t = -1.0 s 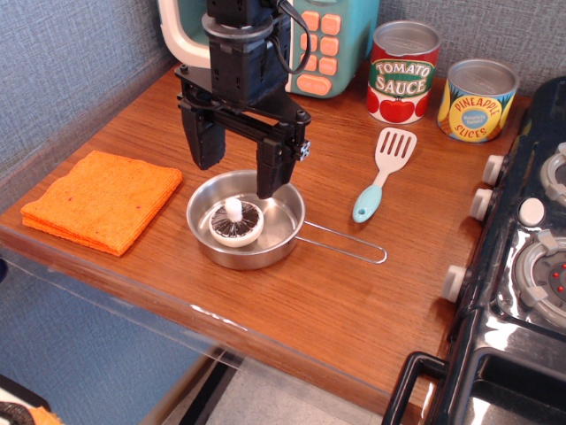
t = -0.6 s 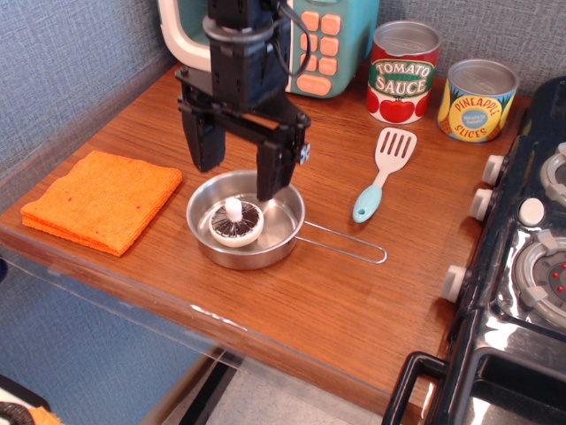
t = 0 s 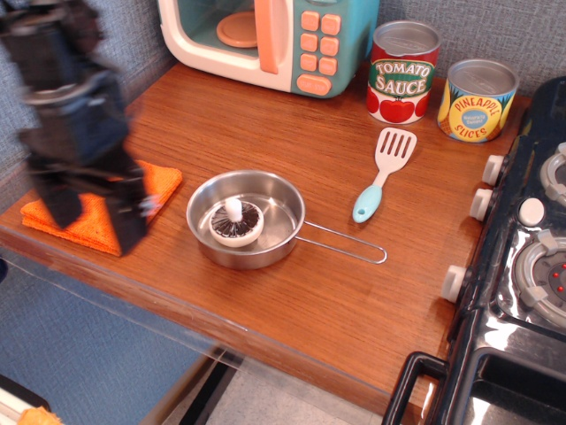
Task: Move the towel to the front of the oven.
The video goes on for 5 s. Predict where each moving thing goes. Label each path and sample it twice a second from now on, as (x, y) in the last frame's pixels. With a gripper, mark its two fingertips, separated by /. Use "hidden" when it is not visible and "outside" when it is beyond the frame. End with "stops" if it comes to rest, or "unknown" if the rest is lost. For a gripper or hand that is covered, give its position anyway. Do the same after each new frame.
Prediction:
orange towel: (103, 201) (103, 201) (103, 201) (103, 202) (103, 203) (102, 201) (102, 197) (114, 170) (163, 132) (195, 121) (210, 123)
black robot gripper: (67, 223)/(128, 251) (35, 214)/(87, 241) (42, 186)/(91, 210) (44, 196)/(94, 217) (49, 211)/(98, 230) (49, 209)/(98, 227) (50, 206)/(98, 222) (66, 180)/(114, 193) (119, 136)/(164, 150) (153, 127)/(197, 139) (166, 129)/(211, 140)

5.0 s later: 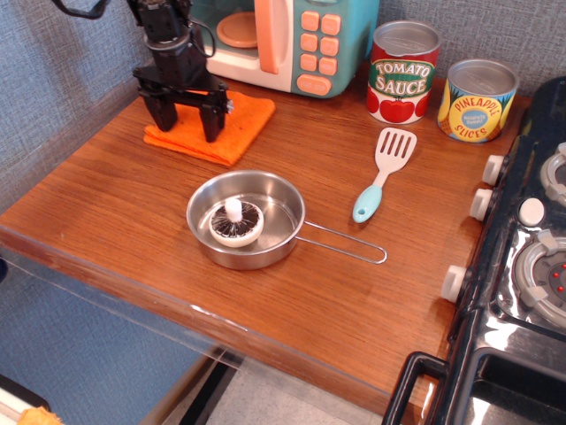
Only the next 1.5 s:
orange towel: (210, 123) (220, 138) stops
black robot gripper: (166, 129)/(211, 140) (169, 118)/(216, 128) (144, 81)/(199, 97) (115, 94)/(171, 109)

